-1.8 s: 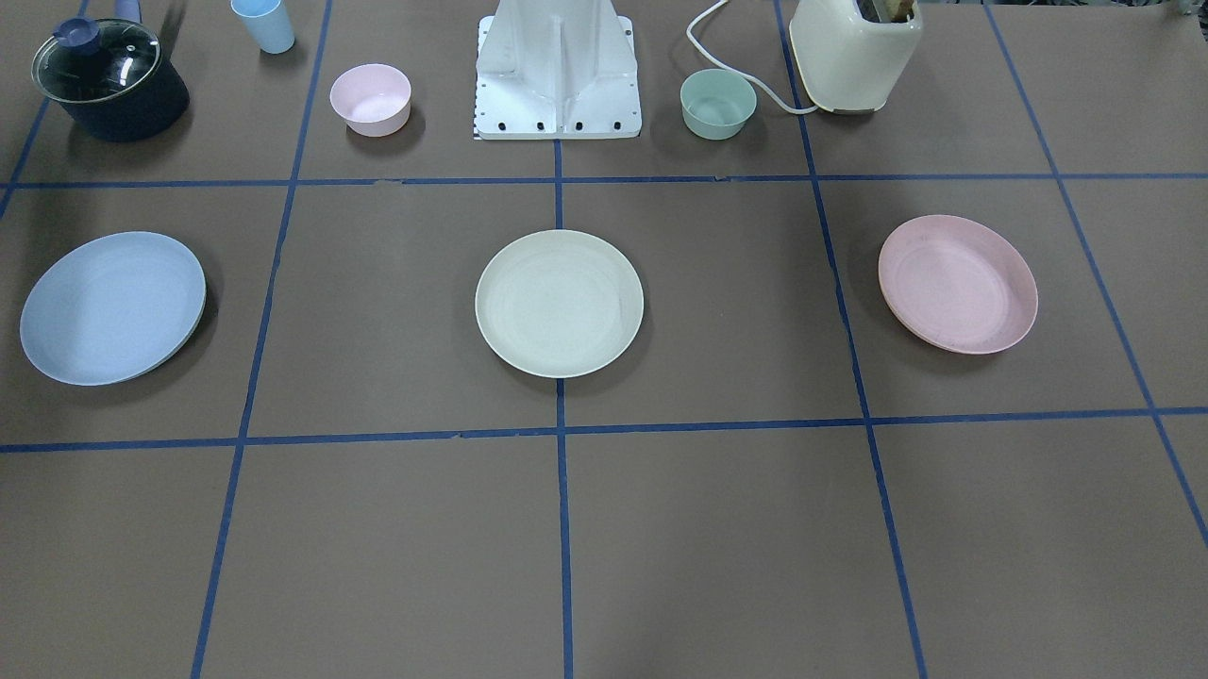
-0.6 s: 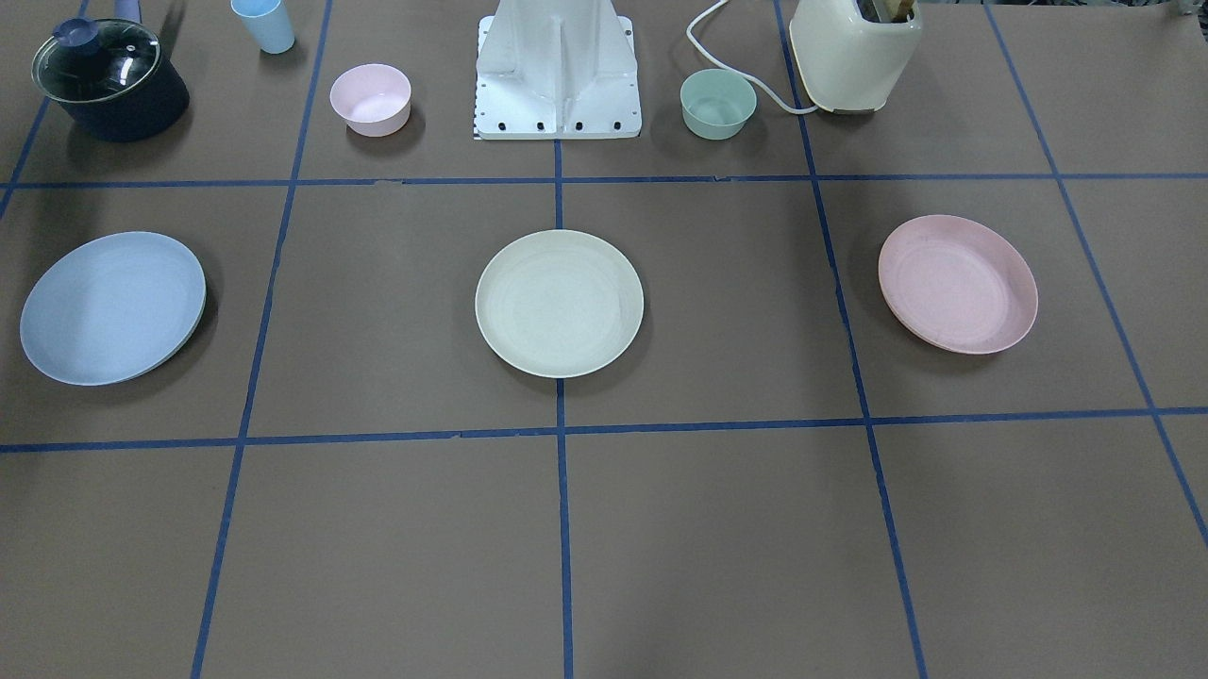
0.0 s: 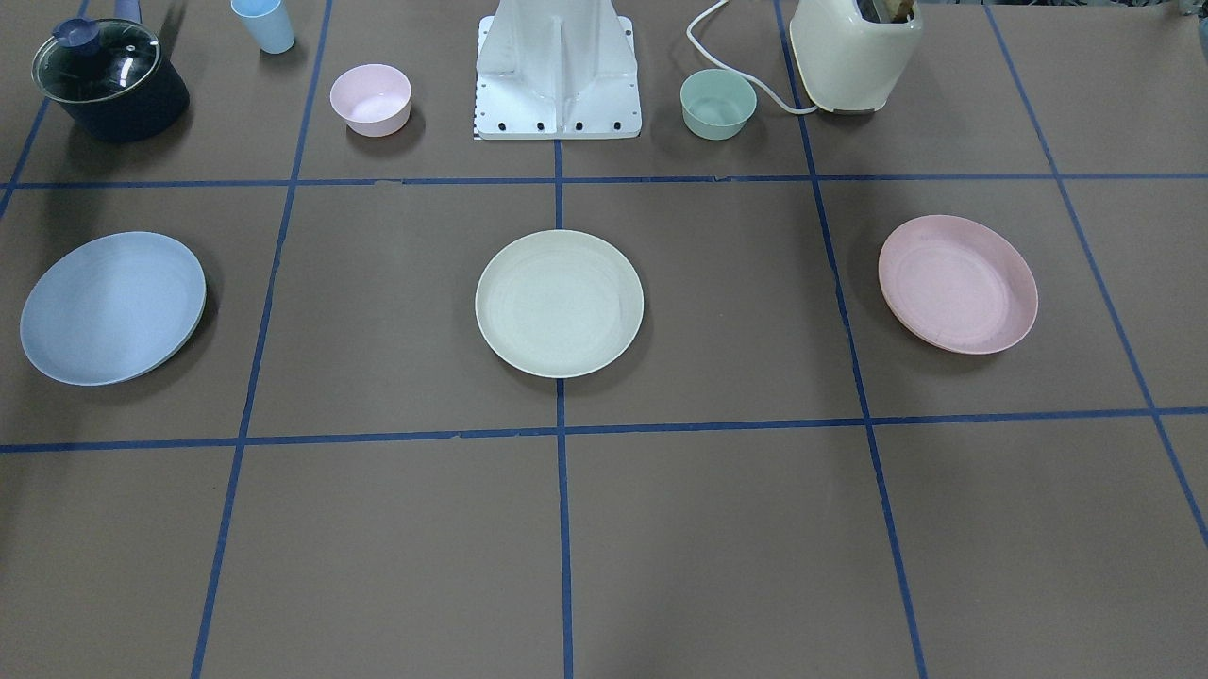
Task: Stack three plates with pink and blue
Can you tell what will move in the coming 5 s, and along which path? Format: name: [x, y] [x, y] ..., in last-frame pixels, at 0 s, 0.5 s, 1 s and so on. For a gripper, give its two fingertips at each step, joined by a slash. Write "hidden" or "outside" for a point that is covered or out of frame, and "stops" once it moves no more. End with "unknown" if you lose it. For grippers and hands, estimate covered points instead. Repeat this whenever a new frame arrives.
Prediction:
pink plate: [957, 283] [957, 283] [957, 283] [957, 283] [957, 283] [922, 285] [878, 288] [819, 289] [724, 285] [630, 281] [556, 278]
robot's left gripper: outside [1180, 286]/[1112, 273] [1103, 287]/[1042, 274] [1060, 278]/[1006, 263] [1038, 282]/[1007, 273] [1017, 290]/[1013, 288] [991, 284]/[988, 284] [890, 280]/[887, 279] [714, 242]/[711, 242] [664, 270]/[661, 270] [639, 267]/[636, 267]

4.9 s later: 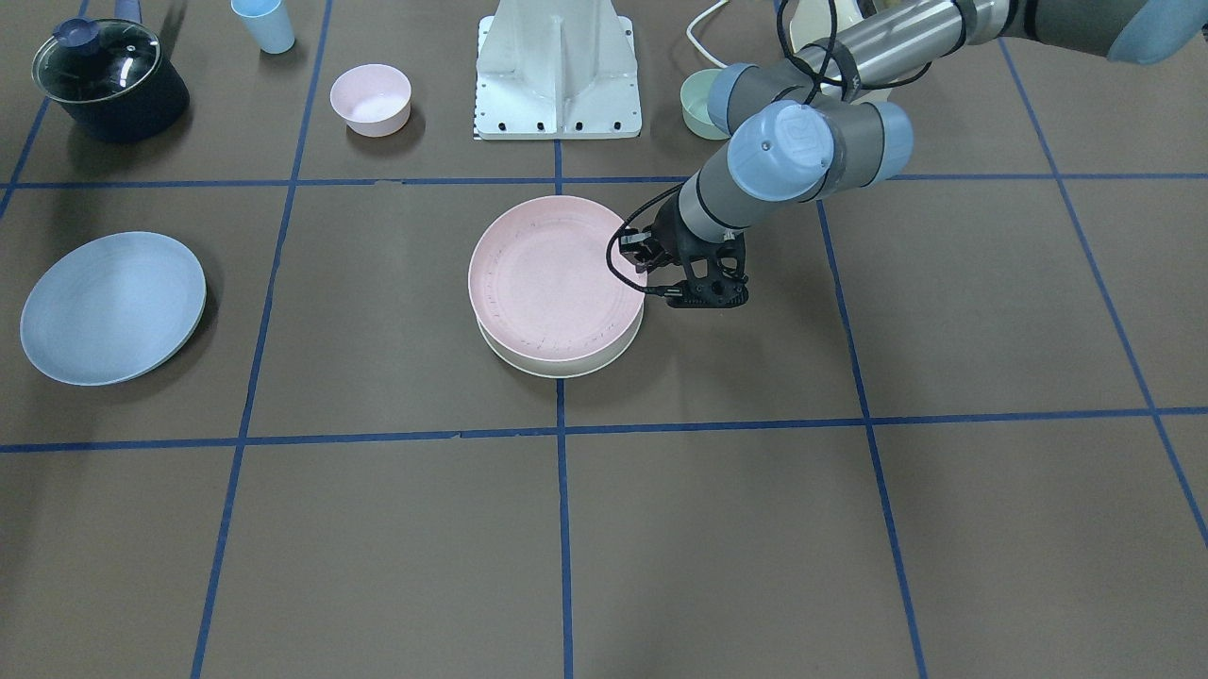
blue plate: [113, 307] [113, 307] [113, 307] [113, 307] [113, 307] [113, 307] [120, 309] [127, 311] [133, 313] [262, 328] [403, 344]
robot's left gripper: [642, 267]/[639, 267] [634, 269]/[631, 269] [634, 275]/[630, 275] [642, 274]/[620, 272] [682, 272]/[657, 269] [744, 276]/[720, 274] [749, 276]/[725, 274] [749, 277]/[726, 274] [750, 276]/[726, 273] [752, 275]/[728, 272] [807, 270]/[784, 264]
robot's right gripper: outside outside outside outside [7, 277]/outside [41, 305]/outside [74, 320]/[17, 327] [80, 319]/[44, 324] [69, 316]/[64, 317] [116, 330]/[112, 331] [302, 351]/[299, 351]

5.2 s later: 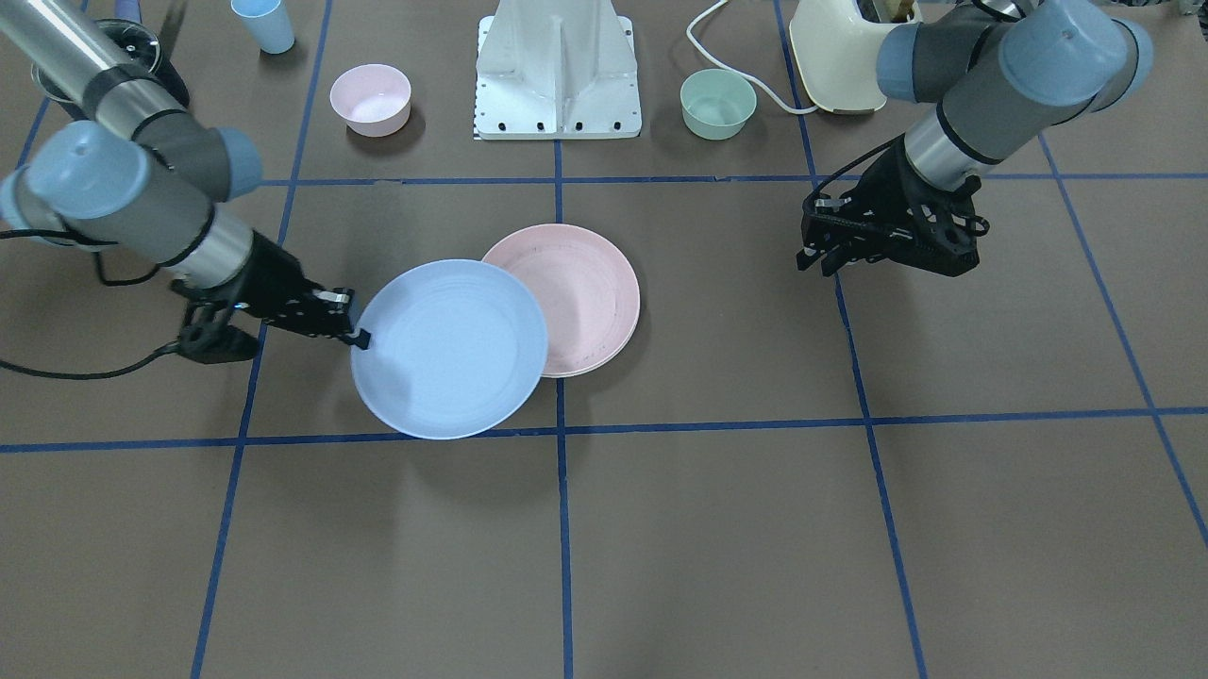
blue plate: [449, 349] [487, 328] [524, 307] [562, 286] [561, 285] [558, 286] [556, 293] stops
robot's left gripper: [822, 271]/[799, 265] [843, 277]/[820, 272] [847, 282]/[825, 276] [848, 283]/[825, 277] [848, 282]/[824, 277] [848, 282]/[824, 276] [850, 283]/[827, 277] [946, 301]/[922, 293] [1147, 338]/[1117, 328] outside outside
robot's right gripper: [376, 340]/[373, 341] [487, 294]/[485, 294] [497, 270]/[494, 270] [492, 272]/[490, 272] [489, 272]/[486, 272] [491, 271]/[484, 271] [497, 270]/[447, 270] [384, 301]/[328, 297] [150, 317]/[85, 319] outside outside

